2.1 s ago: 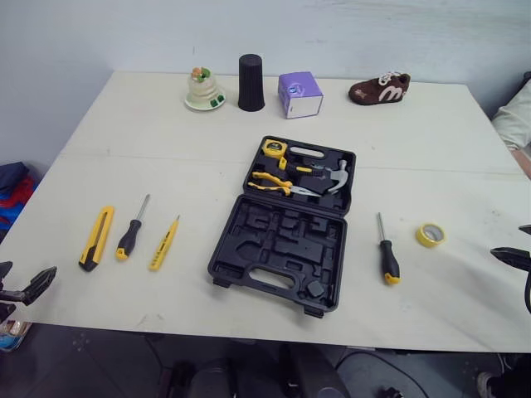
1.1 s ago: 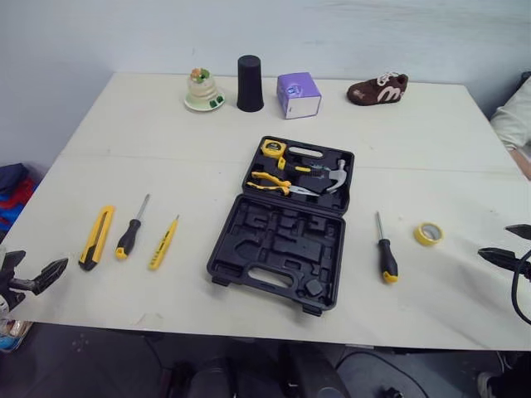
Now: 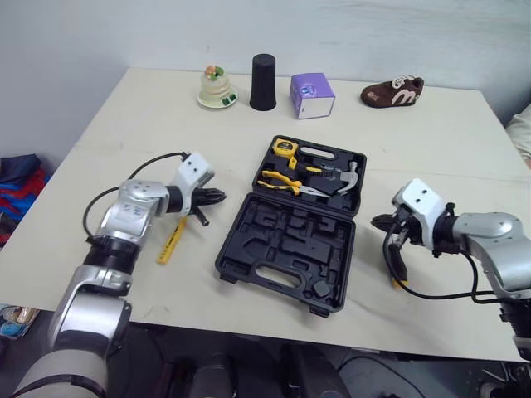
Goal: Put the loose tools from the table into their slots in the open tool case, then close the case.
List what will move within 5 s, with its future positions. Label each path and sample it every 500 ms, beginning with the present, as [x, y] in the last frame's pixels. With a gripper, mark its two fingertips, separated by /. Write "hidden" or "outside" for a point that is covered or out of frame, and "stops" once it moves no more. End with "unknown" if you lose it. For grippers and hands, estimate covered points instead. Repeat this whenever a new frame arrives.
black plastic tool case: [293, 226] [293, 233] [294, 240] [295, 247] [294, 248] [296, 247] [293, 248] [296, 248] [299, 248] stops
black and yellow flathead screwdriver: hidden hidden hidden hidden [134, 230] [137, 228] [130, 231] [135, 228] [150, 221] [200, 199] [257, 217]
yellow utility knife: hidden hidden hidden [99, 235] [99, 235] [102, 233] [95, 239] [102, 234] [108, 230] stops
left gripper: [224, 193]/[227, 197] [229, 202]/[230, 207] [233, 211]/[234, 217] [238, 221]/[237, 227] [189, 237]/[198, 242] [48, 270]/[86, 278] [25, 266]/[67, 268] [85, 247]/[109, 250] [142, 227]/[152, 232] [189, 203]/[196, 213] [241, 214]/[242, 225]
right gripper: [373, 219]/[371, 223] [364, 221]/[363, 225] [355, 222]/[355, 227] [347, 224]/[348, 229] [381, 224]/[374, 232] [498, 232]/[473, 253] [509, 220]/[490, 242] [398, 206]/[391, 244] [315, 199]/[316, 248] [340, 214]/[336, 258] [361, 232]/[352, 272]

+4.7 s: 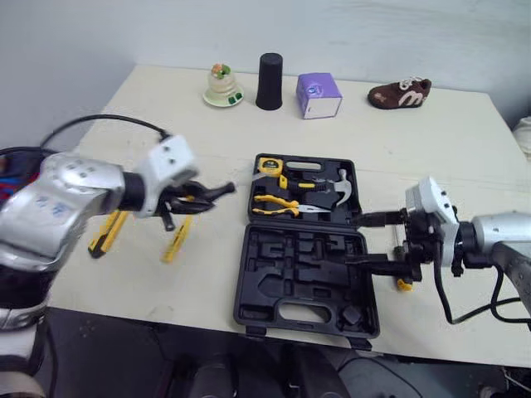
black and yellow flathead screwdriver: [221, 191] [280, 235] [284, 233] [282, 234] [281, 236] [282, 238] [283, 240] [282, 243] stops
yellow voltage tester pen: [178, 237] [173, 239] [176, 237] hidden hidden hidden hidden hidden [173, 246] stops
left gripper: [207, 193]/[213, 206] [264, 228]/[261, 238] [271, 228]/[268, 238] [278, 225]/[276, 232] [282, 225]/[280, 229] [285, 231]/[283, 235] [288, 237]/[286, 241] [288, 241]/[286, 245] [170, 229]/[188, 245] [38, 260]/[75, 266] [125, 220]/[148, 247]
right gripper: [350, 221]/[344, 263] [368, 240]/[358, 279] [370, 243]/[358, 282] [368, 238]/[355, 276] [367, 234]/[353, 272] [367, 236]/[353, 273] [367, 239]/[353, 275] [368, 238]/[353, 273] [451, 240]/[430, 266] [519, 257]/[511, 278] [481, 256]/[452, 272]

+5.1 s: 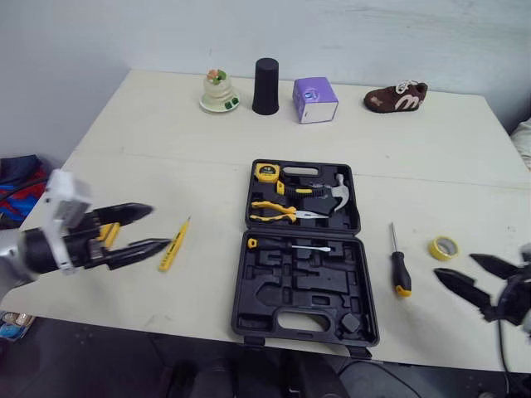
black and yellow Phillips screwdriver: [399, 264] [392, 260] [385, 241] [367, 236] [332, 252] [317, 258] [315, 257] [317, 260] [321, 264] stops
yellow tape roll: [442, 247] [435, 242] [433, 240] [431, 239] hidden hidden hidden hidden hidden [446, 250] [441, 247]
left gripper: [154, 208]/[172, 240] [261, 220]/[250, 276] [240, 227]/[233, 278] [224, 233]/[222, 280] [217, 237]/[219, 283] [221, 237]/[223, 284] [227, 233]/[230, 279] [230, 235]/[232, 280] [235, 236]/[236, 282] [214, 235]/[222, 274] [103, 259]/[133, 276]
right gripper: [469, 255]/[433, 270] [400, 275]/[379, 275] [394, 249]/[379, 257] [377, 237]/[368, 251] [344, 248]/[340, 261] [324, 235]/[322, 261] [311, 240]/[311, 256] [307, 253]/[308, 258] [311, 256]/[312, 262] [335, 247]/[335, 254] [445, 229]/[428, 251]

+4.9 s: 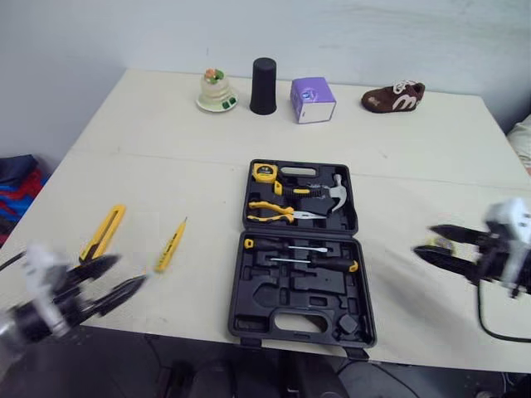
yellow voltage tester pen: [170, 247] [171, 245] [170, 244] [177, 240] [210, 247] [249, 257] [280, 265] [277, 265] stops
left gripper: [120, 256]/[148, 276] [32, 268]/[74, 275] [116, 256]/[152, 265] [163, 255]/[183, 253] [198, 257]/[209, 257] [236, 259]/[239, 264] [266, 260]/[263, 269] [269, 251]/[265, 278] [280, 256]/[277, 266] [230, 250]/[239, 260] [163, 241]/[187, 258]
right gripper: [428, 228]/[412, 250] [514, 235]/[491, 255] [425, 221]/[415, 258] [347, 223]/[349, 274] [342, 237]/[344, 290] [352, 254]/[352, 305] [360, 269]/[358, 318] [360, 267]/[357, 314] [363, 260]/[358, 305] [408, 254]/[395, 290] [463, 248]/[441, 274]

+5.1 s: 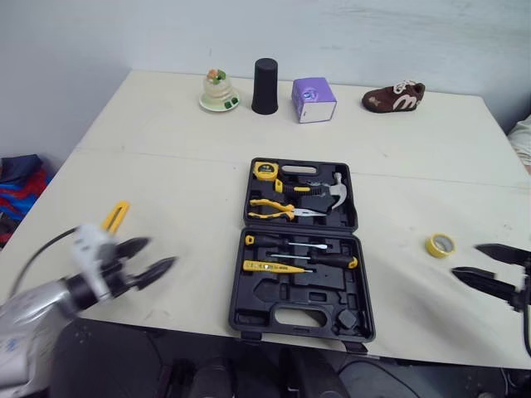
yellow utility knife: [107, 231] [106, 232] [104, 234] [102, 231] [220, 250] [280, 278] [297, 292] [298, 293] [303, 293] stops
yellow tape roll: [441, 245] [442, 246] [444, 247] hidden [455, 255] [445, 247] [441, 242] stops
left gripper: [150, 239]/[177, 258] [119, 239]/[149, 253] [88, 240]/[121, 248] [92, 238]/[110, 242] [209, 245]/[211, 262] [265, 272]/[264, 288] [281, 278]/[283, 310] [291, 282]/[290, 294] [292, 290]/[290, 295] [297, 292]/[294, 298] [301, 292]/[298, 297]
right gripper: [475, 246]/[451, 270] [442, 229]/[429, 263] [409, 212]/[408, 255] [361, 210]/[363, 258] [373, 248]/[377, 295] [390, 273]/[391, 318] [397, 280]/[396, 324] [395, 275]/[393, 317] [392, 274]/[390, 316] stops

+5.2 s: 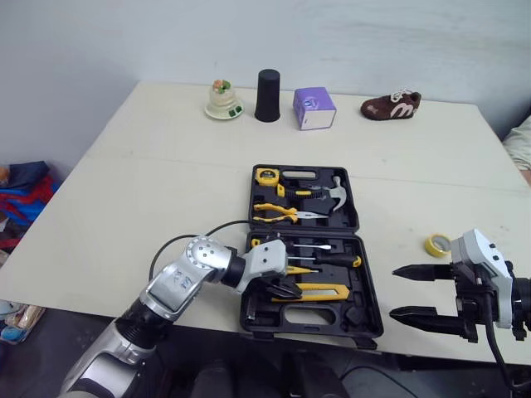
black and yellow Phillips screwdriver: [325, 260] [331, 264] [333, 264] [333, 264] [333, 264] [335, 264] [332, 264] [327, 260] [325, 258] stops
yellow tape roll: [439, 245] [448, 251] [449, 251] [449, 251] [450, 252] [453, 253] [450, 247] [448, 243] [418, 262] [370, 295] [357, 308]
left gripper: [302, 291]/[300, 297] [307, 285]/[305, 290] [311, 290]/[309, 295] [311, 296]/[309, 301] [265, 279]/[268, 290] [152, 237]/[169, 260] [217, 211]/[224, 255] [280, 201]/[273, 256] [286, 217]/[275, 273] [279, 246]/[268, 303] [277, 251]/[269, 307]
right gripper: [392, 273]/[388, 313] [388, 273]/[384, 313] [390, 278]/[387, 317] [392, 277]/[388, 316] [427, 273]/[418, 308] [514, 263]/[494, 287] [490, 239]/[477, 268] [453, 236]/[447, 270] [418, 260]/[413, 289] [372, 293]/[367, 314] [360, 308]/[355, 325]

